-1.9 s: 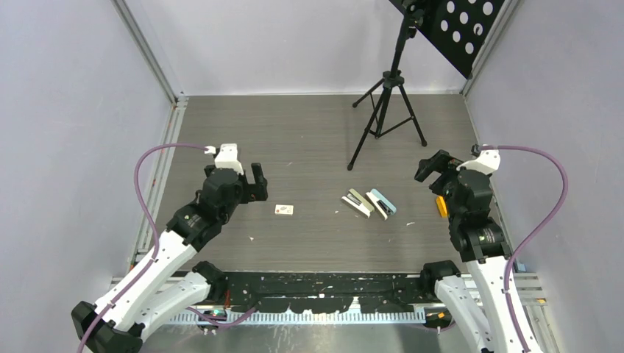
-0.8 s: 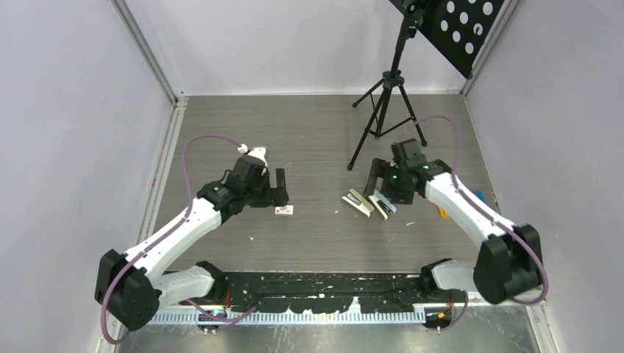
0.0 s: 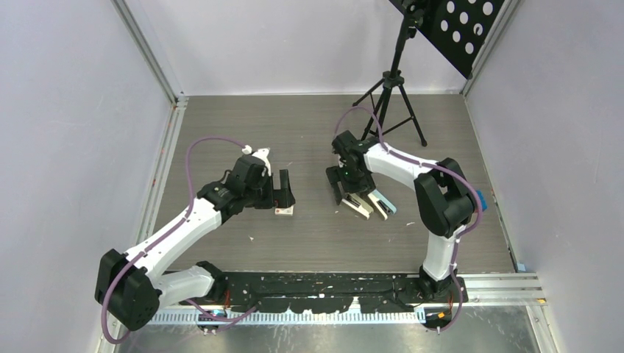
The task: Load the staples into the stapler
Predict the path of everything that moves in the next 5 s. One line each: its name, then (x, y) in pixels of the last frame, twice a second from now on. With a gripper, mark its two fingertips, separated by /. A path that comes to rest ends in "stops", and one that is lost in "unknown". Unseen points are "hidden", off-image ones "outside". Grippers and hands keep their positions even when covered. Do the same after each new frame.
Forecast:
beige and white stapler: (358, 204) (354, 213) (353, 217) (353, 217) (351, 216) (345, 212) (335, 204) (330, 200) (330, 197) (330, 198) (335, 182)
robot's left gripper: (267, 200)/(294, 200) (267, 200)/(294, 200) (273, 202)/(299, 202) (276, 202)/(301, 201) (276, 202)/(301, 200) (275, 201)/(300, 200) (274, 200)/(299, 199) (274, 201)/(300, 200) (276, 202)/(301, 200) (279, 193)/(303, 197) (288, 171)/(302, 199)
robot's right gripper: (339, 203)/(361, 197) (332, 215)/(354, 207) (349, 212)/(374, 206) (347, 206)/(369, 214) (345, 214)/(358, 221) (334, 210)/(341, 213) (335, 207)/(341, 206) (332, 211)/(339, 211) (337, 212)/(340, 212) (338, 213)/(341, 213) (341, 201)/(344, 201)

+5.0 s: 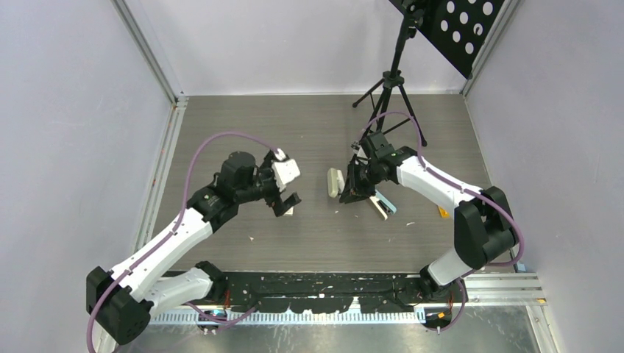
beige and white stapler: (335, 182) (332, 186) (330, 198) hidden hidden hidden (325, 194) (323, 193) (326, 182) (326, 173) (326, 173)
robot's left gripper: (289, 171)/(302, 200) (323, 189)/(318, 220) (329, 192)/(322, 217) (327, 202)/(325, 210) (324, 191)/(326, 199) (325, 185)/(330, 192) (322, 183)/(328, 188) (322, 184)/(328, 189) (313, 170)/(319, 175) (300, 175)/(307, 179) (302, 175)/(308, 178)
robot's right gripper: (341, 201)/(344, 202) (338, 205)/(340, 205) (334, 214)/(337, 214) (333, 213)/(336, 214) (333, 178)/(343, 179) (332, 176)/(341, 177) (330, 178)/(337, 180) (330, 180)/(332, 181) (346, 167)/(347, 167) (353, 157)/(353, 158) (353, 160)/(353, 161)

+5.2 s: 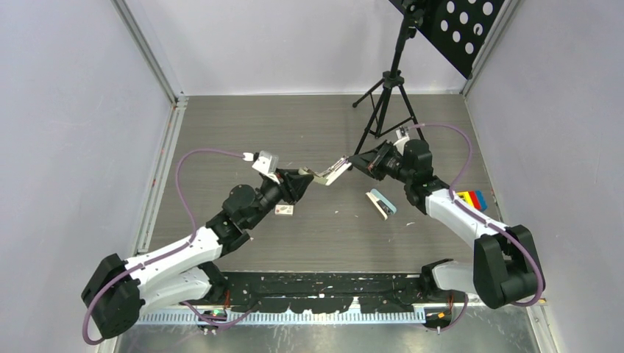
beige and white stapler: (327, 173) (326, 174) (328, 185) (327, 194) (326, 197) (326, 197) (315, 188) (303, 179) (294, 172) stops
robot's left gripper: (303, 170)/(310, 173) (305, 166)/(310, 170) (314, 173)/(318, 180) (315, 182)/(317, 190) (315, 186)/(317, 194) (298, 171)/(308, 200) (240, 164)/(269, 182) (229, 163)/(260, 176) (225, 163)/(257, 175) (229, 163)/(260, 176) (238, 167)/(267, 181)
robot's right gripper: (351, 160)/(351, 160) (347, 169)/(358, 172) (341, 195)/(349, 174) (337, 202)/(339, 183) (333, 207)/(333, 199) (327, 204)/(327, 197) (311, 191)/(312, 185) (295, 180)/(298, 175) (292, 181)/(298, 171) (304, 172)/(318, 160) (360, 176)/(380, 174)

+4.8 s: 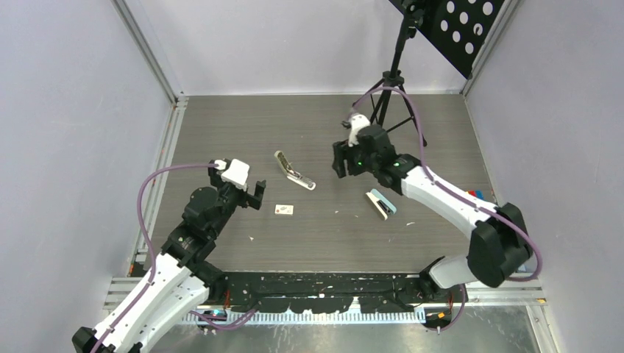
light blue and white stapler: (381, 204) (381, 204) (381, 204) (359, 207) (337, 211) hidden hidden hidden hidden hidden hidden
robot's left gripper: (234, 166)/(264, 179) (239, 168)/(268, 182) (242, 169)/(270, 184) (244, 169)/(271, 185) (245, 169)/(273, 186) (260, 174)/(283, 195) (268, 174)/(290, 194) (254, 171)/(280, 180) (269, 179)/(290, 182) (300, 198)/(310, 200) (308, 205)/(310, 205)
robot's right gripper: (334, 166)/(352, 159) (373, 191)/(392, 192) (374, 204)/(396, 206) (362, 210)/(378, 207) (334, 222)/(343, 211) (335, 232)/(341, 216) (341, 235)/(349, 219) (338, 230)/(344, 217) (335, 216)/(338, 205) (327, 210)/(328, 198) (325, 206)/(327, 193)

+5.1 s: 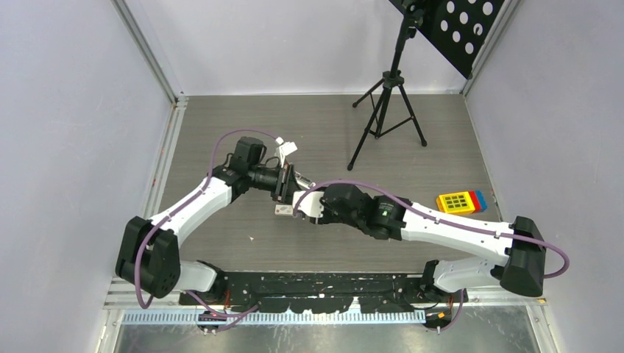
light blue and white stapler: hidden (311, 195) (313, 183) (314, 171) (315, 167) (313, 161) (313, 168) (314, 175) (313, 184) (312, 192) (317, 185)
robot's left gripper: (309, 204)/(311, 205) (307, 198)/(309, 202) (309, 188)/(311, 194) (312, 176)/(314, 183) (315, 174)/(316, 180) (313, 169)/(314, 174) (313, 168)/(314, 173) (309, 164)/(316, 183) (317, 168)/(321, 185) (321, 176)/(321, 180) (309, 167)/(311, 173)
robot's right gripper: (325, 207)/(327, 192) (323, 208)/(338, 179) (332, 186)/(346, 170) (327, 172)/(332, 159) (326, 161)/(326, 154) (326, 163)/(325, 153) (326, 161)/(325, 156) (324, 168)/(325, 164) (322, 180)/(323, 175) (320, 187)/(320, 181) (330, 174)/(331, 168)

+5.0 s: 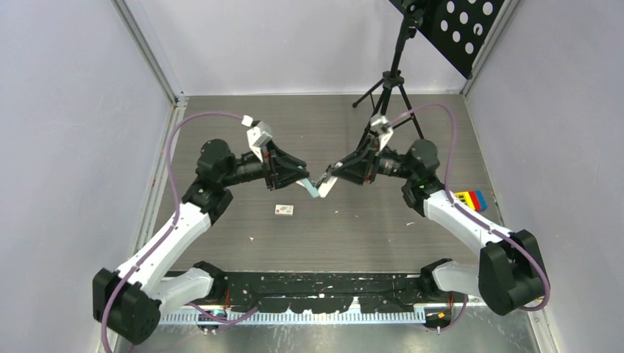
light blue and white stapler: (318, 184) (323, 172) (325, 171) (321, 172) (320, 194) (318, 211) (318, 211) (319, 212) (319, 207) (323, 187) (330, 175)
robot's left gripper: (307, 166)/(309, 172) (294, 171)/(297, 177) (294, 172)/(297, 177) (292, 165)/(297, 169) (296, 179)/(299, 187) (303, 195)/(304, 203) (304, 197)/(305, 205) (304, 197)/(305, 205) (291, 182)/(299, 206) (251, 163)/(277, 184) (241, 158)/(269, 176)
robot's right gripper: (332, 171)/(333, 165) (348, 148)/(348, 144) (350, 150)/(350, 146) (352, 155)/(354, 149) (339, 187)/(346, 167) (332, 218)/(330, 198) (324, 221)/(324, 203) (321, 218)/(321, 211) (322, 211)/(322, 205) (326, 192)/(329, 187) (326, 177)/(330, 173)

